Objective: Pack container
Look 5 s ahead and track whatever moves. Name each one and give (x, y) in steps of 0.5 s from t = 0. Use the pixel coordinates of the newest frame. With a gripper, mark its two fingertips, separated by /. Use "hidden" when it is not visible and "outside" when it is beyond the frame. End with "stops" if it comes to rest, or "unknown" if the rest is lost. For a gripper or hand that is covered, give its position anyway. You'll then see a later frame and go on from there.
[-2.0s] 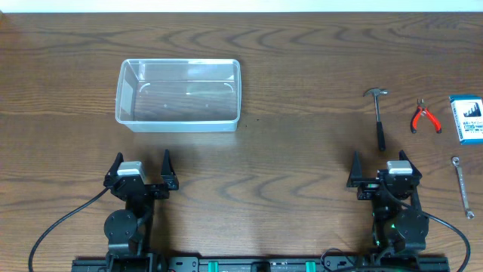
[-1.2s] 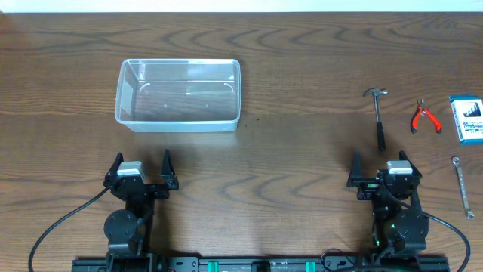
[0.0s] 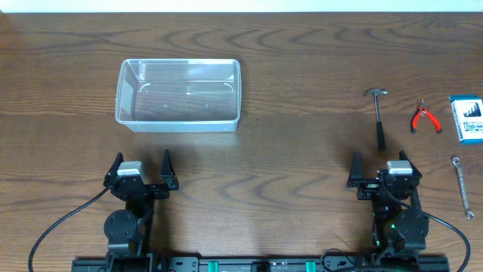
right gripper: (355, 151)/(402, 150) (355, 151)/(402, 150) (353, 151)/(398, 149) (346, 152)/(385, 150) (335, 157)/(363, 153) (334, 153)/(364, 143) (317, 123)/(350, 115) (306, 106)/(331, 104) (289, 105)/(296, 117) (277, 107)/(277, 124) (274, 109)/(276, 126)

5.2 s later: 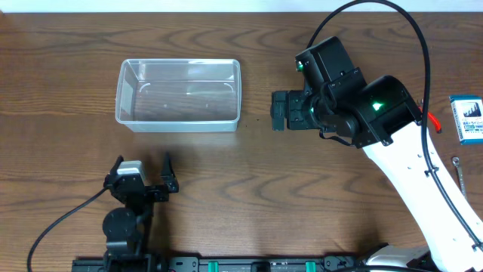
left gripper: (121, 156)/(167, 152) (114, 119)/(153, 121) (108, 83)/(140, 90) (93, 62)/(119, 73) (83, 58)/(103, 73) (93, 61)/(110, 77) (107, 60)/(122, 79) (121, 59)/(134, 80) stops
right gripper: (273, 110)/(275, 127) (272, 109)/(275, 126) (271, 107)/(274, 125) (261, 96)/(267, 115) (240, 87)/(247, 106) (225, 92)/(229, 107) (227, 90)/(228, 103) (228, 89)/(227, 99) (232, 95)/(229, 102) (238, 98)/(235, 104) (241, 99)/(238, 104)

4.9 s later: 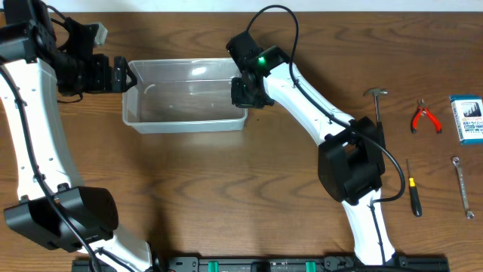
clear plastic container: (185, 95) (204, 95) (229, 105) (257, 115) (271, 127) (275, 131) (281, 128) (280, 127) (277, 127) stops
right gripper: (241, 99)/(238, 104) (258, 94)/(255, 100) (283, 96)/(280, 101) (312, 104)/(310, 108) (328, 121)/(325, 126) (334, 131)/(331, 136) stops

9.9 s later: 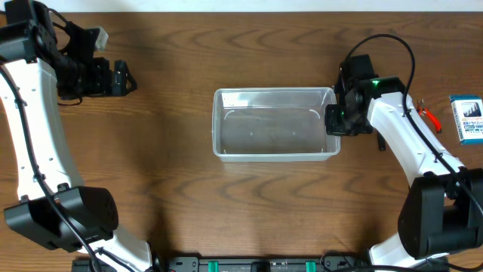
right gripper: (336, 128)/(333, 133) (336, 128)/(333, 133) (336, 128)/(333, 133) (337, 127)/(332, 133) (327, 97)/(325, 109) (373, 117)/(377, 133) (387, 112)/(393, 125) (398, 105)/(404, 115) (392, 96)/(396, 106) (382, 94)/(385, 103) (378, 93)/(380, 102)

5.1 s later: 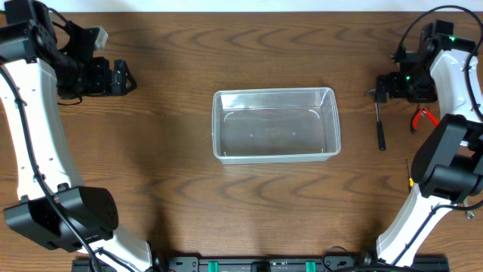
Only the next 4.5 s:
right gripper: (377, 93)/(380, 101) (369, 94)/(371, 102) (368, 95)/(369, 103) (367, 96)/(368, 104) (366, 96)/(366, 105) stops

